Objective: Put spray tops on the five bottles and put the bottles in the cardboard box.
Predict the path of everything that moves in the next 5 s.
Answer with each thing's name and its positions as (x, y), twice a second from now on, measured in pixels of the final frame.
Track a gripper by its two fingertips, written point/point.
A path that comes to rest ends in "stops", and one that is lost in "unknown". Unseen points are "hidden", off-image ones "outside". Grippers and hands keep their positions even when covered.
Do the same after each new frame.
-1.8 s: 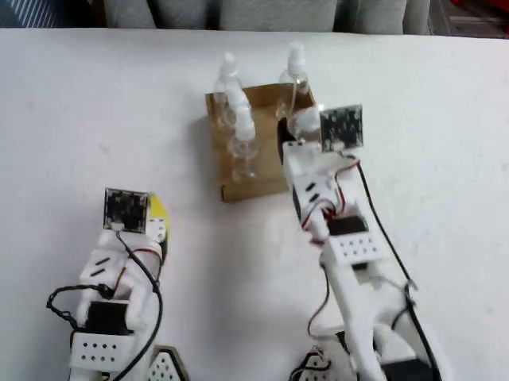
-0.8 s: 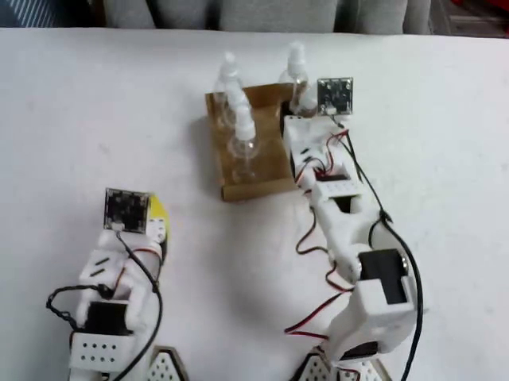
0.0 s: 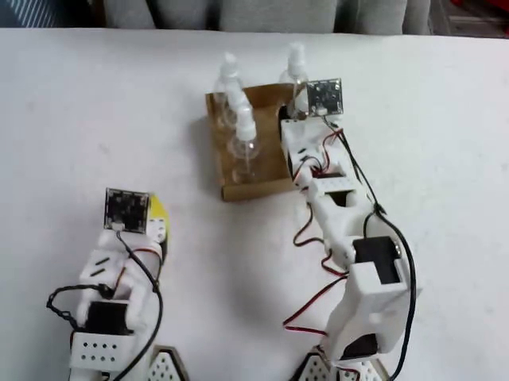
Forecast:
white spray top: (306, 97) (306, 94) (306, 94) (306, 94) (309, 93) (311, 93) (313, 93) (319, 91) (324, 91) (328, 89) (325, 86)
right gripper: (283, 106)/(322, 108) (283, 103)/(322, 106) (283, 103)/(322, 106) (283, 103)/(322, 106) (284, 102)/(322, 106) (285, 105)/(324, 108) (286, 109)/(326, 110) (286, 117)/(331, 113) (288, 119)/(332, 113) (288, 117)/(334, 110) (286, 116)/(335, 103)

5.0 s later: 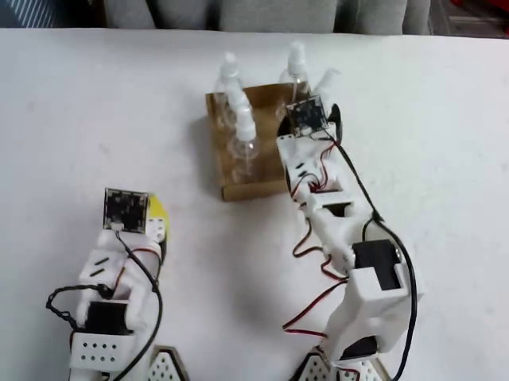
white spray top: (325, 86) (321, 85) (320, 86) (319, 92) (320, 97) (320, 96) (320, 95) stops
right gripper: (286, 116)/(335, 103) (285, 121)/(334, 105) (284, 124)/(334, 108) (286, 126)/(335, 111) (289, 126)/(337, 113) (289, 126)/(337, 113) (290, 125)/(338, 111) (291, 119)/(341, 106) (293, 115)/(343, 102) (293, 114)/(343, 102) (293, 122)/(343, 110)

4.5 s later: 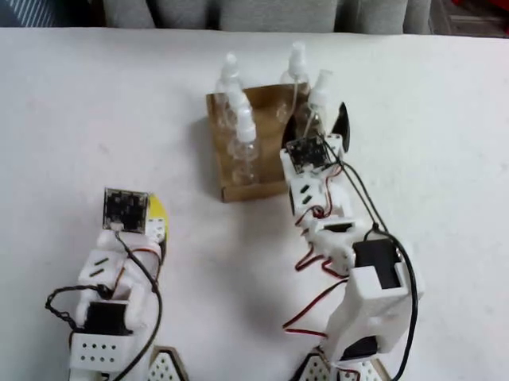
clear plastic bottle: (309, 130) (309, 133) (311, 136) (312, 139) (312, 139) (306, 129) (302, 124) (296, 128) (289, 134) stops
white spray top: (321, 89) (320, 91) (319, 95) (317, 98) (317, 99) (317, 89) (315, 80) (314, 83) (314, 89) stops
right gripper: (293, 114)/(343, 102) (293, 122)/(343, 110) (294, 126)/(343, 114) (294, 131)/(344, 118) (296, 134)/(346, 122) (301, 132)/(351, 122) (302, 132)/(354, 123) (303, 132)/(337, 126) (303, 131)/(317, 129) (304, 128)/(313, 126) (296, 131)/(309, 132)

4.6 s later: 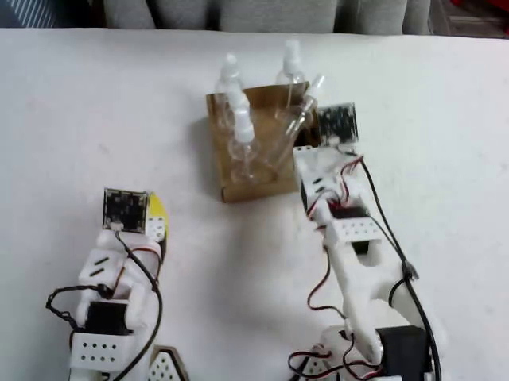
right gripper: (305, 127)/(313, 125) (294, 132)/(309, 133) (284, 137)/(305, 141) (274, 141)/(301, 149) (271, 137)/(299, 149) (270, 136)/(299, 149) (279, 125)/(309, 141) stops

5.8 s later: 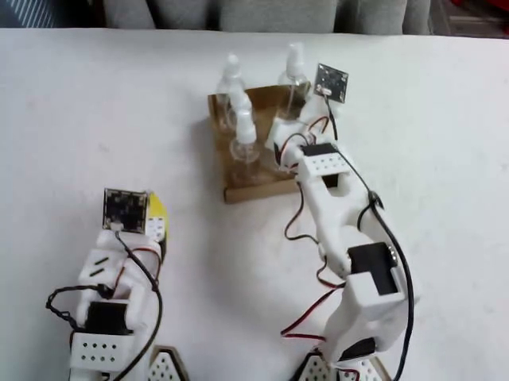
clear plastic bottle: (289, 138) (293, 134) (297, 133) (302, 133) (306, 135) (323, 139) (339, 143) (338, 173) (333, 211) (330, 242) (334, 249)
white spray top: (315, 92) (316, 90) (320, 87) (324, 87) (333, 90) (355, 97) (376, 103) (382, 117) (383, 133) (385, 145) (385, 145)
right gripper: (279, 123)/(307, 139) (282, 118)/(309, 133) (287, 114)/(313, 131) (291, 114)/(318, 131) (298, 113)/(323, 132) (318, 115)/(341, 136) (338, 117)/(359, 140) (335, 149)/(358, 168) (327, 188)/(352, 201) (318, 219)/(348, 225) (318, 216)/(355, 216)

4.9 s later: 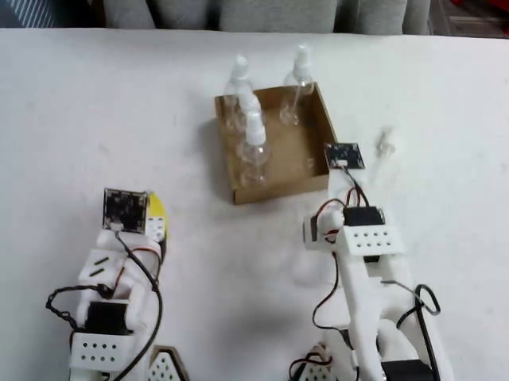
white spray top: (385, 145) (385, 145) (385, 145) (385, 145) (385, 145) (400, 141) (419, 136) (437, 131) hidden hidden hidden
left gripper: (146, 193)/(152, 191) (146, 193)/(152, 191) (148, 195)/(154, 194) (155, 201)/(161, 199) (161, 206)/(167, 205) (167, 207)/(174, 207) (174, 207)/(180, 207) (181, 207)/(187, 207) (262, 217)/(279, 226) (344, 226)/(371, 245) (336, 228)/(362, 247)
right gripper: (313, 217)/(351, 217) (337, 209)/(370, 212) (356, 192)/(384, 197) (369, 166)/(391, 170) (382, 139)/(398, 143) (397, 132)/(411, 137) (413, 131)/(425, 136) (429, 130)/(440, 135) outside outside outside

